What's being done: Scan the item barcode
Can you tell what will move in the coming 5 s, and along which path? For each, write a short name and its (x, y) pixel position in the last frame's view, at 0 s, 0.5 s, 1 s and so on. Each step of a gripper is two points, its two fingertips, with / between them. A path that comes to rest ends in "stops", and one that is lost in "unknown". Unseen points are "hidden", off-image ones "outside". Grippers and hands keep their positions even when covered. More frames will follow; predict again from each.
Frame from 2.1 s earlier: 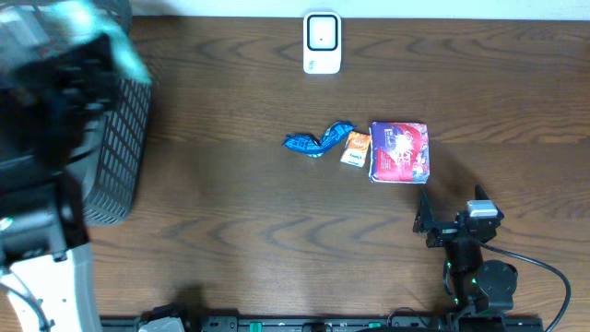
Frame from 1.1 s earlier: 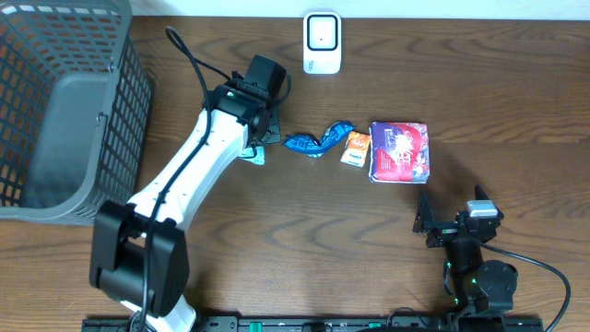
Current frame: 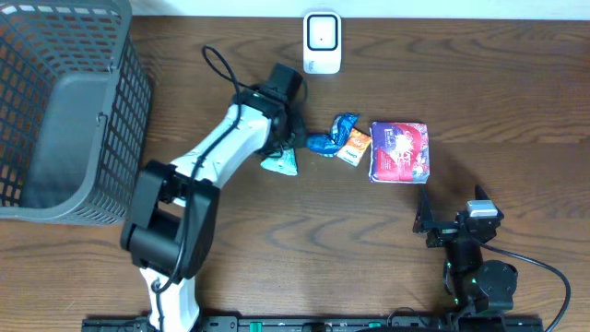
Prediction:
purple and red package: (399, 152) (399, 152) (399, 152) (399, 152) (399, 152) (399, 152) (399, 152) (399, 152) (419, 143) (444, 131) (469, 119)
left gripper: (277, 148)/(301, 146) (252, 80)/(262, 106) (213, 97)/(226, 133) (206, 113)/(219, 150) stops
right gripper: (423, 188)/(478, 185) (423, 188)/(478, 185) (423, 188)/(478, 185) (423, 188)/(478, 185) (405, 198)/(460, 172) (424, 175)/(489, 157) (407, 175)/(413, 151) (419, 162)/(416, 146) (436, 150)/(435, 134) (453, 140)/(454, 119) (470, 129)/(473, 104)

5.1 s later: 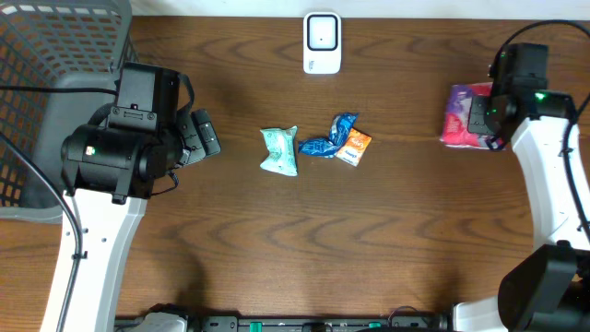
purple and red package: (474, 116) (503, 130) (497, 141) (499, 142) (499, 142) (478, 136) (450, 128) (451, 127) (457, 119) (463, 111) (483, 114)
right gripper: (474, 127)/(477, 101) (472, 128)/(487, 97) (438, 135)/(455, 95) (492, 137)/(493, 108) (533, 148)/(523, 129) (506, 141)/(502, 128) (467, 128)/(470, 115) (431, 145)/(437, 117) (430, 129)/(436, 104) (430, 114)/(435, 90) (443, 114)/(451, 88)

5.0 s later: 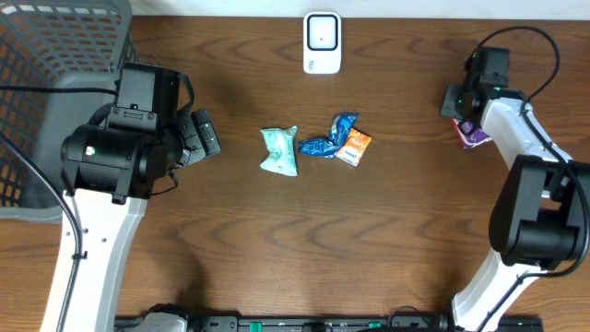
right gripper: (443, 114)/(451, 88) (454, 97)/(463, 67) (535, 108)/(550, 82) (513, 123)/(525, 101) (520, 109)/(531, 85) (527, 96)/(537, 70) (419, 111)/(414, 96) (346, 138)/(346, 121) (354, 154)/(359, 129) (357, 158)/(362, 132) (324, 160)/(327, 133)

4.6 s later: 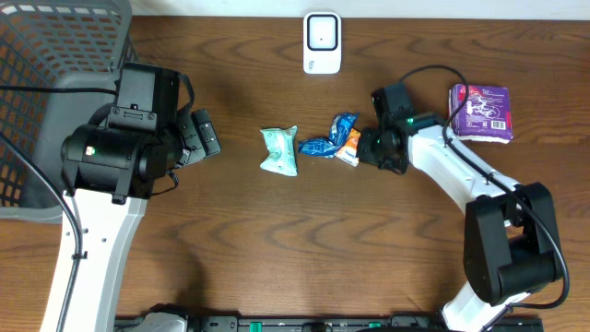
mint green packet: (279, 151) (279, 151) (279, 151) (279, 152) (289, 143) (328, 130) (374, 118) (411, 109) (408, 115) (405, 121) (404, 123)
right gripper: (358, 158)/(362, 132) (316, 160)/(318, 133) (282, 167)/(282, 140) (279, 170)/(279, 146) (288, 161)/(286, 138) (324, 145)/(323, 122) (365, 129)/(368, 105) (395, 116)/(400, 91) (380, 117)/(380, 91) (364, 119)/(361, 92) (363, 125)/(363, 95)

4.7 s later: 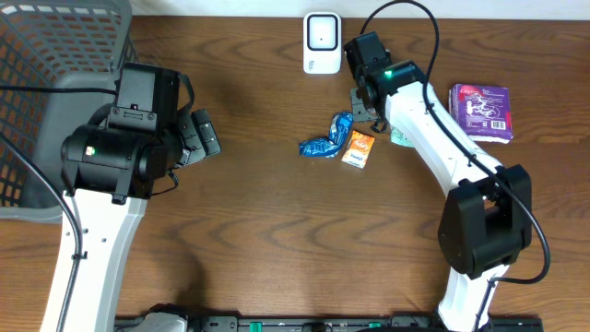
mint green packet: (404, 124) (404, 123) (404, 122) (402, 123) (388, 109) (377, 108) (375, 108) (375, 108) (377, 109) (387, 113) (394, 112)
right gripper: (358, 120)/(353, 92) (366, 128)/(370, 97) (374, 137)/(387, 102) (374, 131)/(383, 113) (388, 105)/(394, 86) (403, 113)/(407, 105) (385, 113)/(386, 102) (348, 110)/(350, 90) (355, 116)/(372, 106) (369, 121)/(386, 116) (369, 122)/(386, 115)

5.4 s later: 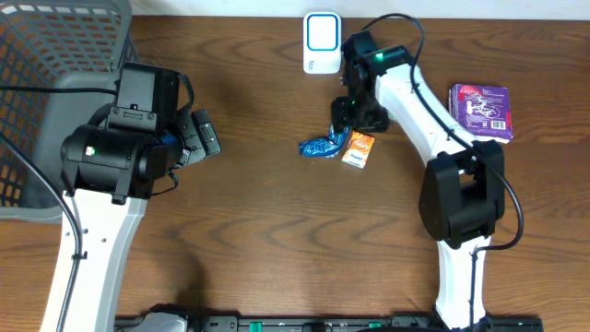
right gripper: (336, 129)/(336, 105) (324, 150)/(321, 127) (317, 164)/(311, 142) (324, 154)/(319, 132) (332, 144)/(327, 122) (331, 132)/(329, 110) (331, 117)/(329, 91) (310, 128)/(309, 103) (316, 121)/(315, 96) (329, 107)/(330, 82) (324, 125)/(323, 98)

